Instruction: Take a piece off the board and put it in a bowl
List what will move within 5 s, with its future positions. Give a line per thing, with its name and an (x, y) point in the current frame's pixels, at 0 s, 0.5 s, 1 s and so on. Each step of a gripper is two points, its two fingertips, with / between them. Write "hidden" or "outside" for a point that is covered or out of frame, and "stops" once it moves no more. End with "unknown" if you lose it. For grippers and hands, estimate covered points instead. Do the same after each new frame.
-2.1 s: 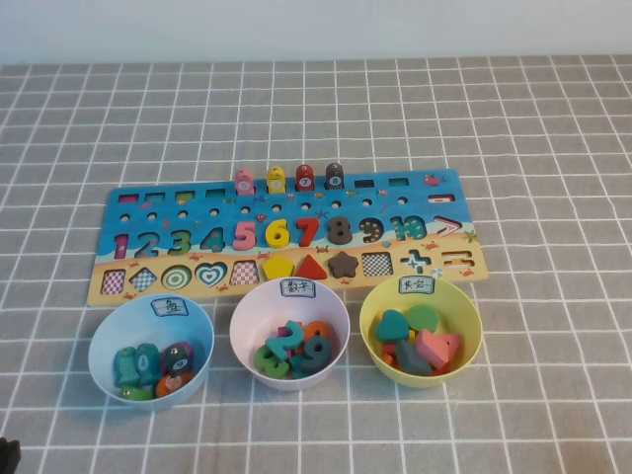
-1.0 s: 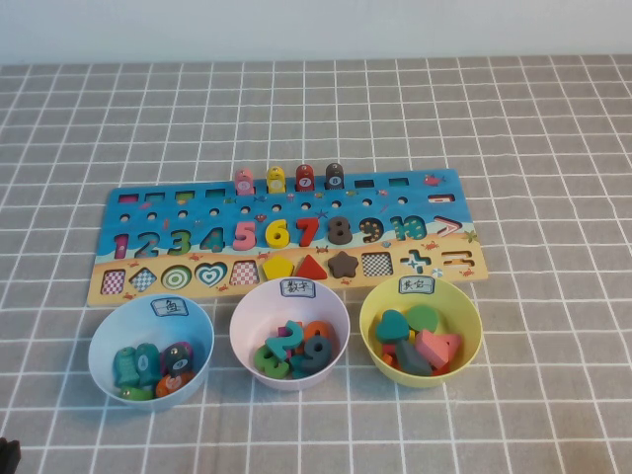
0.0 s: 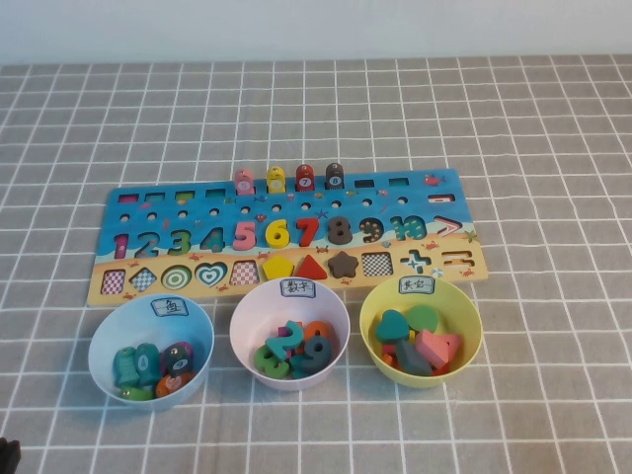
robot's right gripper: outside outside (563, 324)/(563, 324) (404, 273)/(404, 273) (362, 232)/(375, 230) (328, 237)/(358, 231) (337, 247)/(366, 240) (324, 234)/(353, 229) (322, 235)/(350, 231) (324, 231)/(350, 227) (323, 230)/(349, 226)

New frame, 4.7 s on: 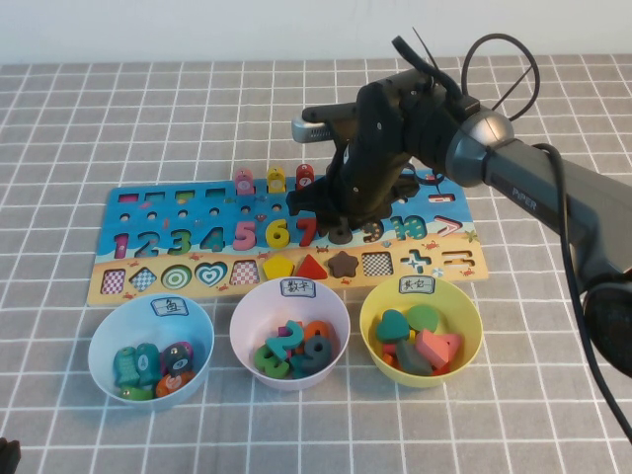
brown number 8 piece: (339, 230) (339, 230) (339, 230) (339, 228) (344, 215) (345, 217) (343, 320) (303, 357) (271, 369) hidden (278, 366)
robot's right gripper: (322, 229)/(349, 225) (324, 233)/(350, 228) (328, 232)/(349, 228) (330, 229)/(349, 226) (337, 215)/(357, 211) (338, 217)/(360, 210) (342, 329)/(362, 316) (300, 354)/(322, 342) (251, 383)/(274, 371) (286, 344)/(308, 335) (284, 350)/(306, 339)

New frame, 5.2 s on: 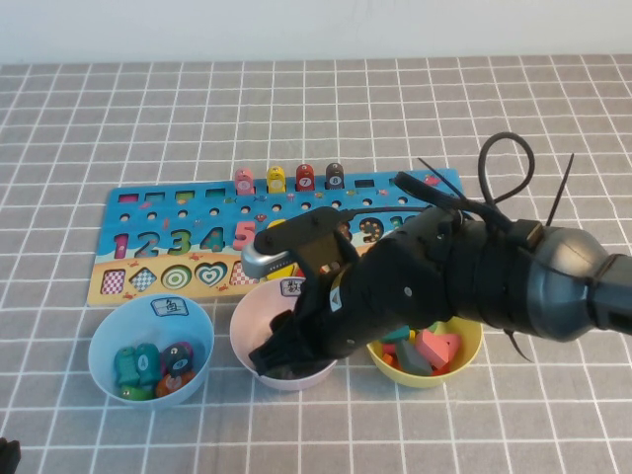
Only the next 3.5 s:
robot's right gripper: (280, 355)/(308, 340) (288, 346)/(316, 331) (407, 386)/(407, 385) outside (538, 392)/(538, 392) outside outside outside

